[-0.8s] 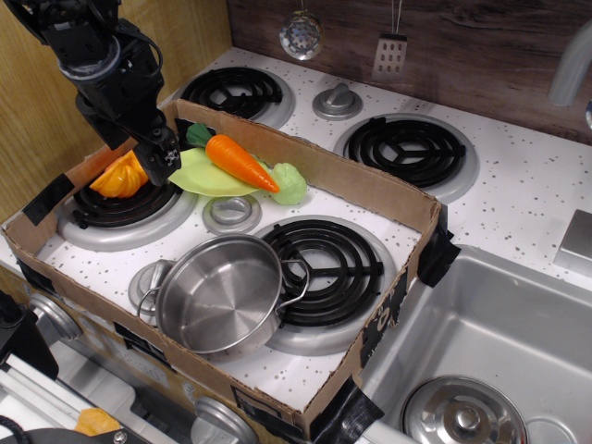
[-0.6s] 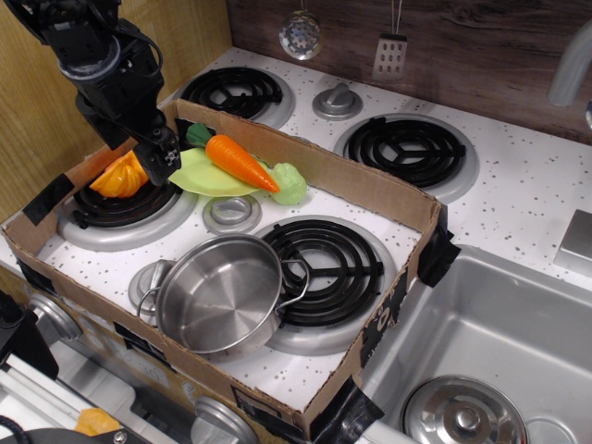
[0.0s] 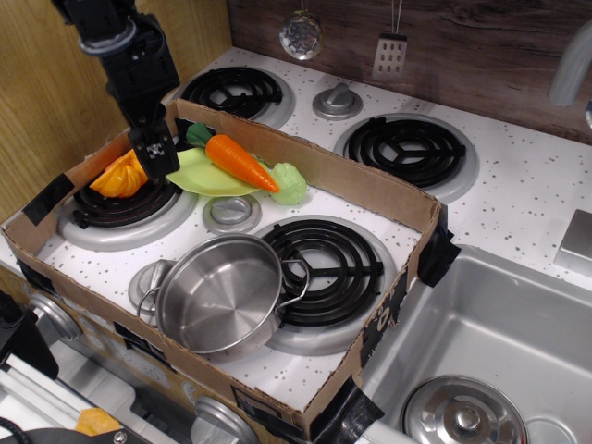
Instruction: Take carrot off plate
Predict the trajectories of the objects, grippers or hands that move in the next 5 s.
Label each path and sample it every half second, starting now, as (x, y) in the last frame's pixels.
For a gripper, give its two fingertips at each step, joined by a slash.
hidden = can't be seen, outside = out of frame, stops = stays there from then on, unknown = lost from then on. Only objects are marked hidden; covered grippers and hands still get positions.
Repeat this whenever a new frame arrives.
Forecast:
orange toy carrot: (233, 159) (233, 159) (233, 159) (233, 159) (232, 158) (226, 152) (210, 138) (243, 164) (297, 196) (328, 201) (336, 200)
black robot gripper: (161, 176)/(154, 143) (173, 164)/(195, 137) (195, 175)/(225, 147) (216, 186)/(254, 157) (224, 183)/(257, 160) (224, 173)/(248, 156) (212, 163)/(234, 142) (248, 191)/(266, 168) (304, 222)/(317, 198) (340, 229)/(351, 204) (355, 223)/(368, 197)

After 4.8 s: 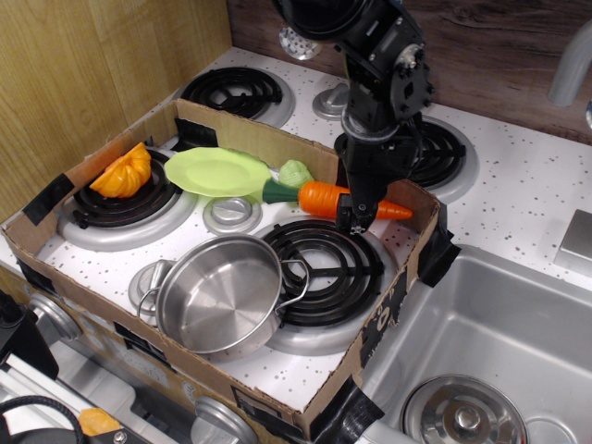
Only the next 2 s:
black robot gripper: (353, 231)/(365, 207) (357, 210)/(371, 183) (361, 190)/(377, 158) (368, 184)/(384, 150) (374, 186)/(389, 153)

